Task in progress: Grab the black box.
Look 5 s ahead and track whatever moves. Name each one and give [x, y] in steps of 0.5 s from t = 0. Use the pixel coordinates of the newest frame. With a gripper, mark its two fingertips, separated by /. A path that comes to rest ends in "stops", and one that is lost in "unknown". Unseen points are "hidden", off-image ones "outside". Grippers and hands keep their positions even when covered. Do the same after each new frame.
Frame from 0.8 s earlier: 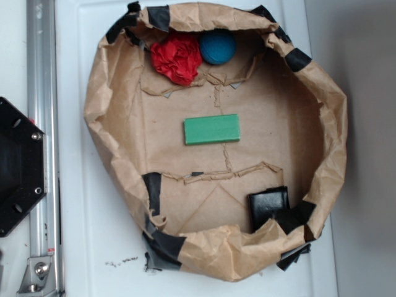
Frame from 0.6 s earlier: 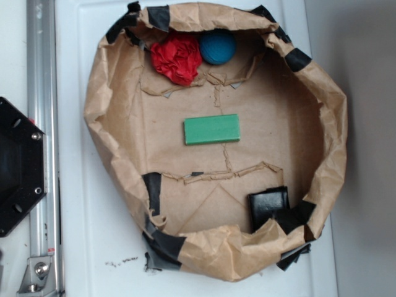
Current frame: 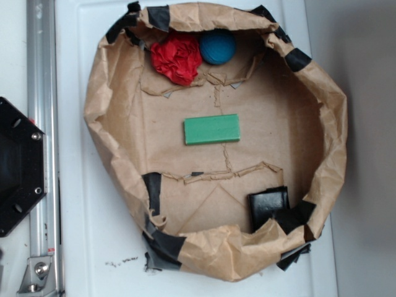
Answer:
robot's right gripper: [0, 98]/[1, 192] [4, 99]/[3, 193] [196, 74]/[193, 145] [225, 84]/[220, 150] [228, 112]/[233, 169] [253, 146]/[257, 201] [258, 172]/[263, 227] [268, 190]/[271, 244] [270, 213]/[268, 266] [230, 163]/[231, 211] [218, 136]/[220, 159]

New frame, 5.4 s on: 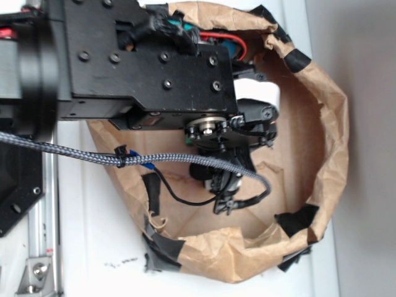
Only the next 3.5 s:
green block: [212, 129] hidden hidden hidden hidden [212, 129] [212, 129] [199, 129]
robot's right gripper: [223, 134]/[225, 172] [211, 145]/[210, 197] [226, 161]/[226, 209] [237, 152]/[235, 190] [213, 136]/[209, 171] [230, 125]/[228, 185] [251, 149]/[249, 201] [247, 161]/[244, 209]

